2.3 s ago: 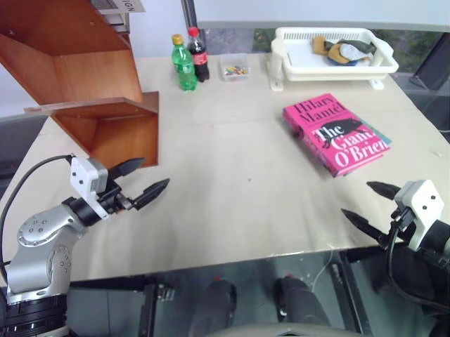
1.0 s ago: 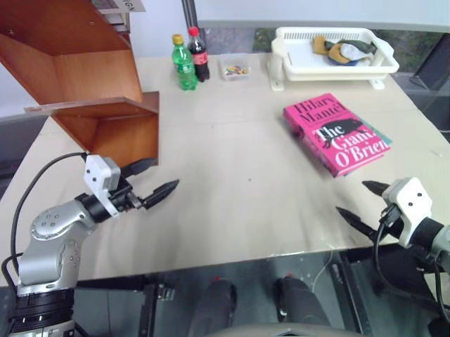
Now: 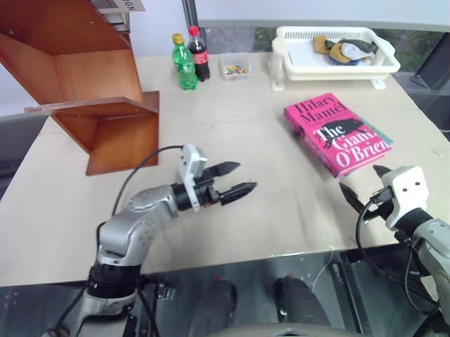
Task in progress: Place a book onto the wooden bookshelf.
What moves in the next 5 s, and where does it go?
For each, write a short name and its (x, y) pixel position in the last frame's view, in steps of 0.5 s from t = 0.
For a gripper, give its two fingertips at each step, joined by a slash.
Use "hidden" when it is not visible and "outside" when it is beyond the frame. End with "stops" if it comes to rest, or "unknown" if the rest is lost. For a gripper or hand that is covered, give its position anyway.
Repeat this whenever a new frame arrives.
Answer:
pink book: (336, 133) (336, 133) (336, 133) (336, 133) (336, 133) (336, 133) (336, 133) (336, 133) (336, 133) (331, 131) (322, 129)
teal book: (340, 136) (340, 136) (340, 136) (340, 136) (340, 136) (340, 136) (340, 136) (340, 136) (340, 136) (335, 134) (328, 132)
left gripper: (240, 164)/(257, 184) (282, 159)/(304, 171) (293, 158)/(315, 162) (288, 151)/(307, 148) (295, 144)/(312, 137) (287, 140)/(303, 136) (272, 144)/(289, 146) (265, 145)/(284, 151) (261, 155)/(279, 182) (262, 147)/(276, 187) (257, 147)/(271, 186)
right gripper: (339, 183)/(373, 166) (368, 169)/(405, 157) (375, 161)/(412, 147) (350, 175)/(385, 155) (345, 177)/(382, 157) (385, 146)/(420, 135) (392, 132)/(424, 122) (395, 124)/(424, 113) (393, 136)/(423, 123) (390, 137)/(420, 124) (380, 140)/(410, 126)

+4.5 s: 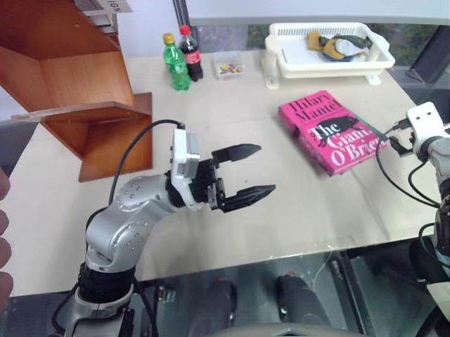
pink book: (331, 131) (322, 129) (319, 126) (320, 125) (321, 125) (323, 125) (319, 119) (314, 113) (286, 94) (227, 53) (138, 50)
teal book: (335, 134) (328, 132) (326, 130) stops
left gripper: (262, 147)/(276, 187) (257, 147)/(271, 186) (247, 142)/(262, 173) (264, 141)/(278, 158) (281, 141)/(294, 143) (295, 139)/(308, 129) (291, 134)/(302, 125) (287, 129)/(296, 121) (250, 111)/(257, 115) (184, 70)/(181, 60) (100, 67)/(93, 45)
right gripper: (390, 137)/(420, 124) (380, 140)/(410, 126) (373, 145)/(404, 129) (352, 158)/(386, 141) (331, 171)/(368, 153) (316, 181)/(356, 163) (316, 180)/(356, 162) (316, 178)/(356, 160) (302, 172)/(339, 153) (297, 172)/(324, 147) (300, 164)/(320, 131)

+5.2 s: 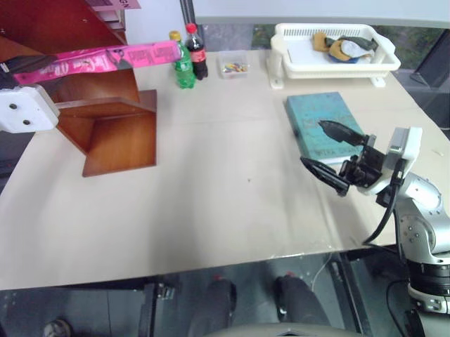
pink book: (98, 62) (76, 77) (79, 92) (78, 94) (79, 93) (83, 92) (86, 91) (82, 92) (86, 90) stops
left gripper: (65, 77)/(58, 58) (41, 90)/(35, 72) (43, 111)/(29, 84) (41, 125)/(12, 80) (102, 135)/(112, 147) (196, 116)/(197, 125) (193, 78)/(190, 81) (169, 71)/(166, 74) (183, 92)/(180, 94) (200, 117)/(196, 120) (200, 119)/(198, 122)
right gripper: (300, 157)/(319, 121) (290, 162)/(307, 125) (290, 162)/(308, 125) (289, 159)/(307, 124) (288, 159)/(305, 125) (293, 163)/(312, 126) (296, 159)/(318, 122) (299, 156)/(322, 119) (300, 149)/(324, 109) (300, 140)/(326, 97) (298, 139)/(325, 96)

